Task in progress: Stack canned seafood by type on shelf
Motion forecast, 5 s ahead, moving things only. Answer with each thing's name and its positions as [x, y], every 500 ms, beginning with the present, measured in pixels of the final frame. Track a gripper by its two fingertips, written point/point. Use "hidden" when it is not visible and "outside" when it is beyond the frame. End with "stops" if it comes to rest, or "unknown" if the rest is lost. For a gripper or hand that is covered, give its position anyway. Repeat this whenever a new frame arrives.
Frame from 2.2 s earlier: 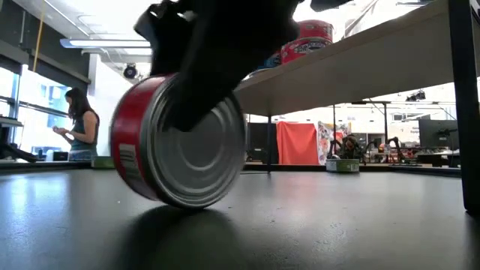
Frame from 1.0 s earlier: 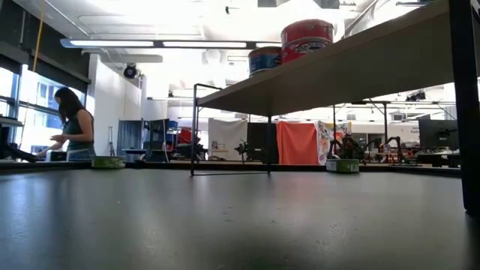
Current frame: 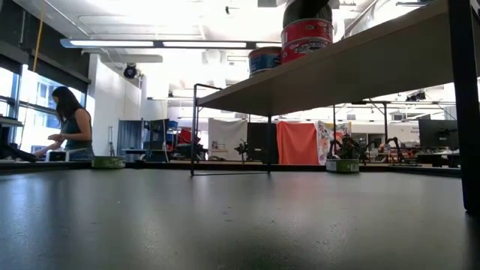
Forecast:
right gripper: [299, 18]/[300, 0] [301, 18]/[302, 0] [305, 18]/[305, 0] [309, 18]/[307, 0] [307, 17]/[305, 0] [307, 13]/[306, 0] [308, 13]/[306, 0] [309, 13]/[307, 0] outside outside outside

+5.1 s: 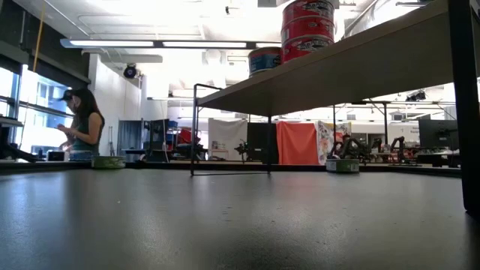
red tuna can: [308, 14] [308, 14] [306, 15] [293, 23] [277, 34] [277, 34] [277, 34] [277, 34] [277, 34] hidden hidden
blue tuna can: hidden hidden hidden hidden hidden hidden hidden [467, 177] [211, 174] [149, 172] [149, 171]
wooden shelf with black metal legs: [337, 94] [337, 94] [336, 94] [323, 97] [307, 100] stops
right gripper: outside outside outside outside [395, 81]/[401, 79] outside outside outside [152, 108]/[158, 106] [179, 140]/[178, 137] [207, 171]/[199, 167]

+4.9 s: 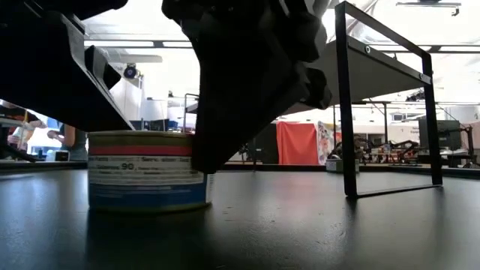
blue tuna can: [150, 171] [150, 165] [160, 141] [156, 143] [154, 144] [152, 146] [161, 142] [169, 138] hidden [256, 7] [304, 21]
left gripper: [133, 140]/[138, 138] [126, 149]/[131, 147] [91, 175]/[99, 170] outside outside outside outside outside outside outside outside
right gripper: [205, 172]/[197, 168] [201, 145]/[192, 142] [152, 57]/[143, 51] outside [191, 73]/[127, 35] [193, 108]/[132, 85] [196, 120]/[137, 112] [201, 99]/[148, 101] [216, 3]/[188, 0] [269, 8]/[244, 2] [314, 27]/[296, 12]

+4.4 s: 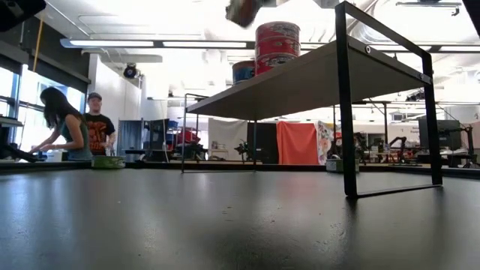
blue tuna can: [246, 5] [294, 18] [322, 30] [276, 35] [258, 40] [254, 43] [251, 47] [250, 51] stops
left gripper: outside outside [177, 5]/[179, 4] [207, 28]/[210, 24] [197, 37]/[201, 31] [191, 33]/[194, 28] [185, 29]/[188, 24] [181, 29]/[185, 24] [179, 34]/[183, 28] [178, 36]/[182, 30] [177, 38]/[181, 33]
right gripper: [259, 4]/[234, 0] [305, 23]/[285, 10] [331, 39]/[318, 18] [284, 43]/[278, 19] [266, 52]/[260, 25] [264, 54]/[256, 28] [262, 57]/[252, 30] [261, 61]/[250, 36] [261, 60]/[250, 34] [261, 59]/[251, 28] [262, 60]/[251, 34]

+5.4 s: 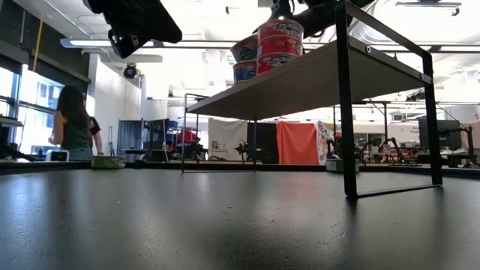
left gripper: [177, 40]/[181, 35] [176, 42]/[180, 37] [175, 43]/[179, 38] outside outside [193, 19]/[197, 14] outside outside outside outside outside
right gripper: [263, 58]/[252, 33] [266, 57]/[252, 36] [269, 55]/[253, 39] [278, 51]/[263, 32] [295, 42]/[286, 17] [354, 8]/[347, 3] outside outside outside outside [231, 152]/[223, 148]

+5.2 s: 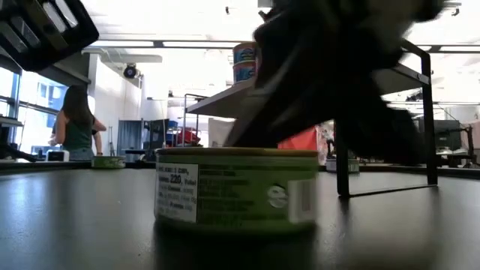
green tuna can: [236, 191] [225, 185] [225, 185] [236, 187] [228, 186] [190, 140] [165, 119] [143, 105] [124, 109] [143, 128] [200, 130]
left gripper: outside outside [180, 147]/[186, 143] [169, 161]/[176, 156] [166, 183]/[173, 178] [143, 191]/[149, 187] [142, 202]/[149, 199] [134, 206]/[144, 199] [128, 205]/[138, 197] [134, 194]/[143, 188] [149, 180]/[155, 175]
right gripper: [231, 152]/[223, 148] [282, 38]/[276, 33] [343, 185]/[334, 178] [339, 222]/[325, 214] [308, 218]/[295, 209] [259, 137]/[251, 128] [224, 70]/[213, 56] [196, 34]/[185, 21] [173, 33]/[163, 22] [163, 47]/[154, 38] [161, 29]/[154, 21]

